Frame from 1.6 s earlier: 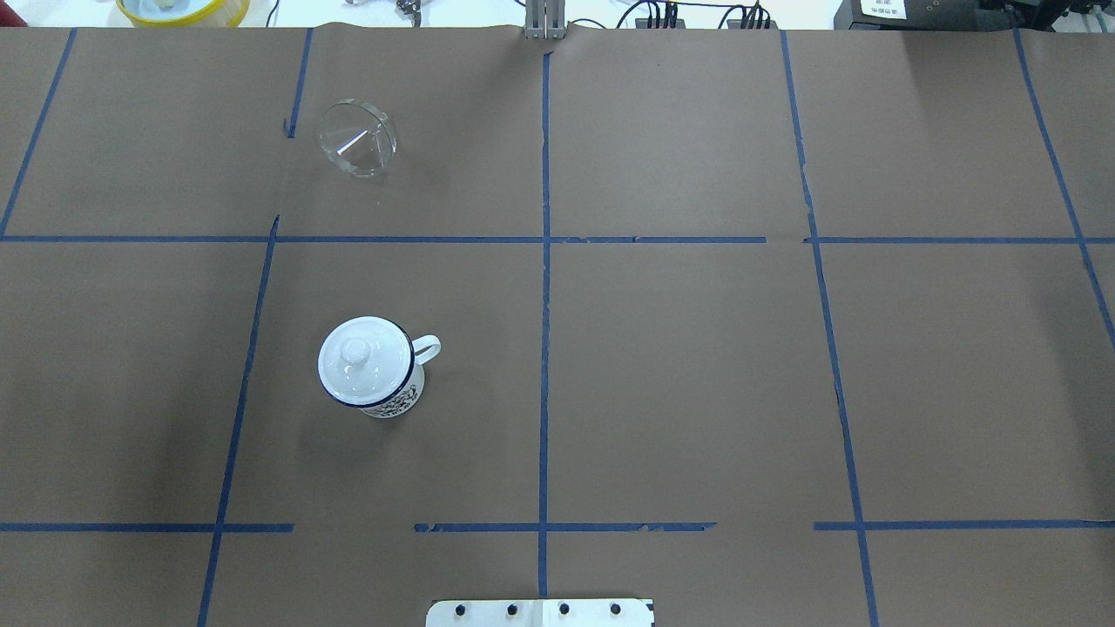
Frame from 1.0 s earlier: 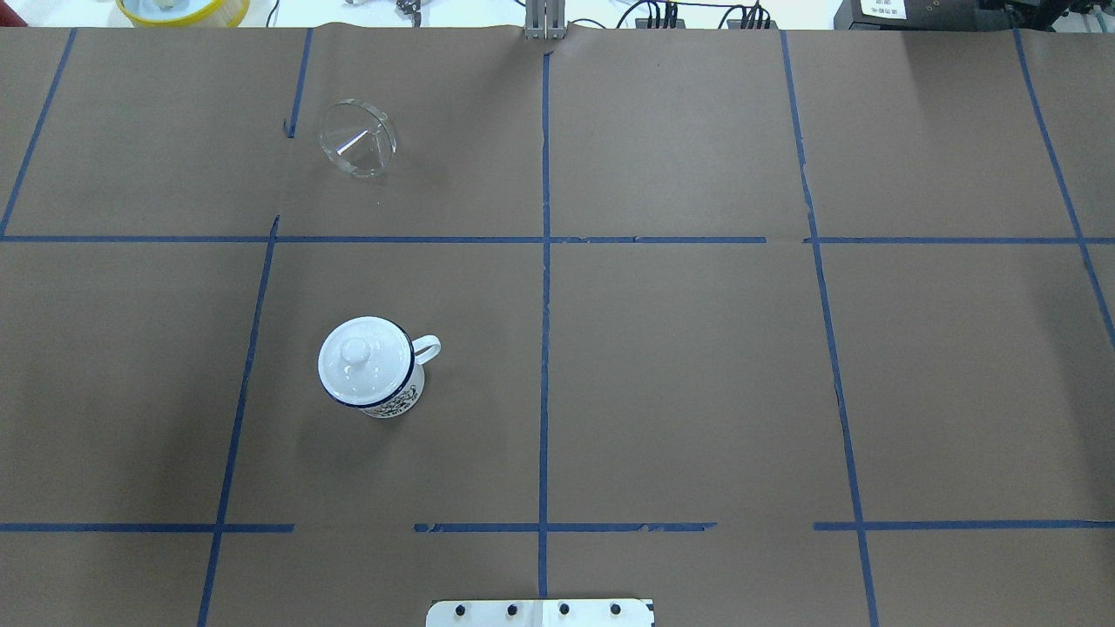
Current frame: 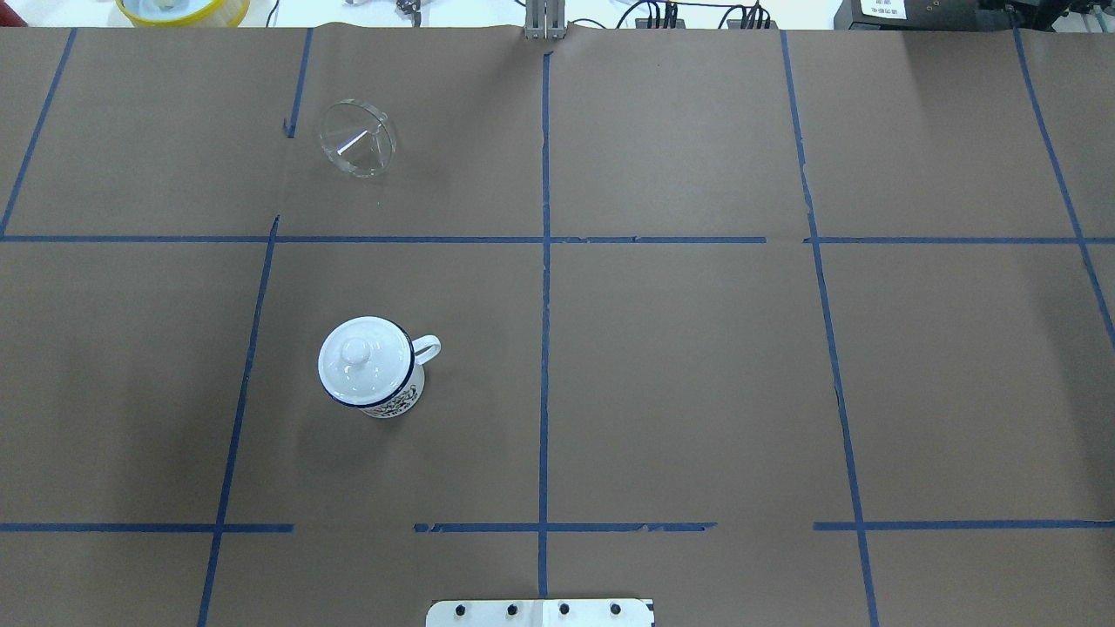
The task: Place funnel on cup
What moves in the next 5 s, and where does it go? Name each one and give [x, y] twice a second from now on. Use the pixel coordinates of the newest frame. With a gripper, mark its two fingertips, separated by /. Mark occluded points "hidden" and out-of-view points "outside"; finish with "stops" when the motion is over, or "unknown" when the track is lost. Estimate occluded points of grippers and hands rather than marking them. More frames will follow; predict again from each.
robot's left gripper: outside outside outside outside outside [50, 226]/[124, 225] [257, 304]/[329, 292] [320, 349]/[392, 336] [331, 356]/[388, 347] [337, 361]/[385, 353] [348, 356]/[375, 351]

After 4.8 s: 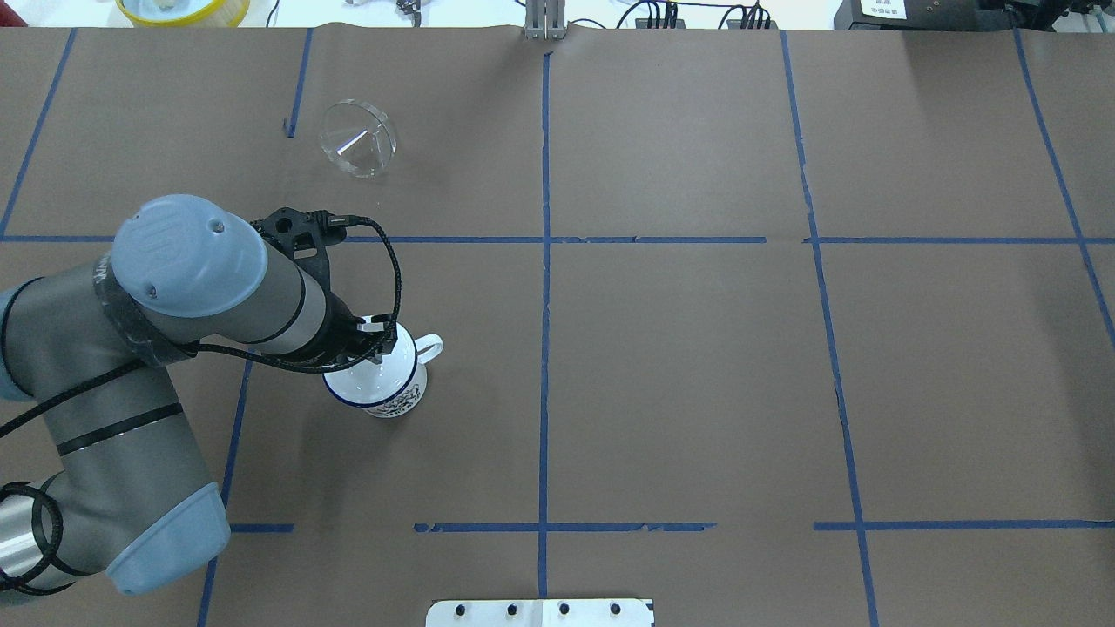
white round lid with knob: [369, 361] [317, 367] [264, 373] [259, 406] [272, 420] stops
robot's left gripper: [348, 360]/[377, 355] [326, 330]/[355, 326] [220, 351]/[249, 350] [233, 406]/[259, 404] [249, 423]/[274, 421] [243, 422]/[281, 418] [224, 328]/[288, 308] [289, 224]/[324, 174] [346, 167]/[361, 108] [356, 150]/[366, 93] [357, 113]/[360, 93]

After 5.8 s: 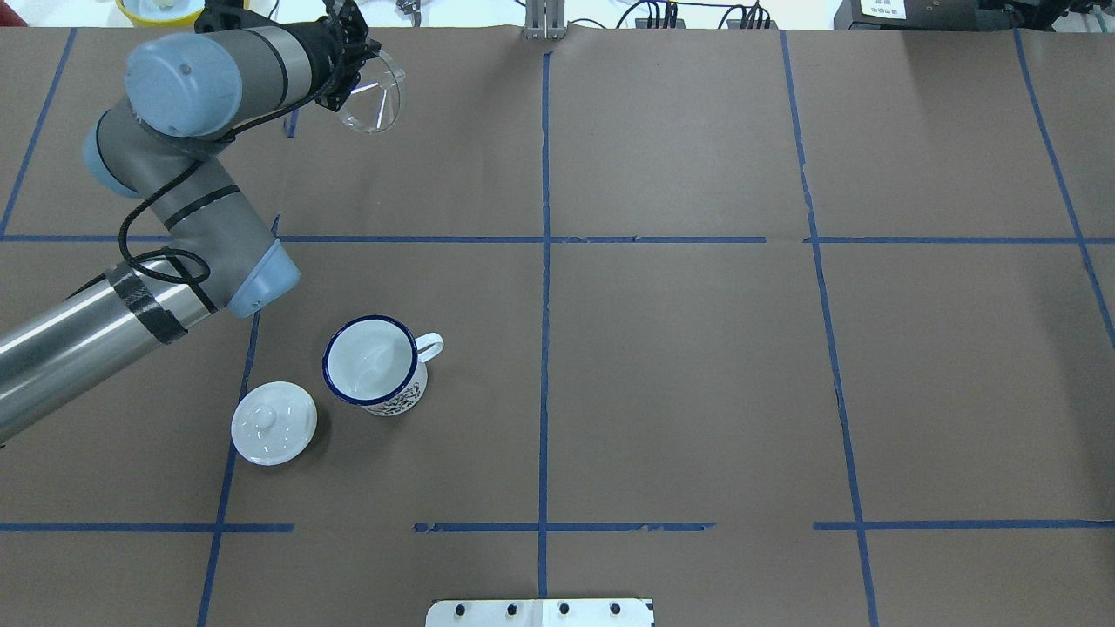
clear glass funnel: [366, 92] [363, 131] [344, 250] [345, 332] [354, 359] [359, 360] [367, 359] stops
robot's left gripper: [372, 51]/[373, 48] [386, 68]/[387, 65] [385, 222]/[388, 220] [391, 320]/[394, 318] [399, 339]/[402, 338] [401, 341]/[404, 340] [402, 340]/[413, 337] [354, 326]/[425, 312] [197, 205]/[277, 215] outside/[0, 156] outside

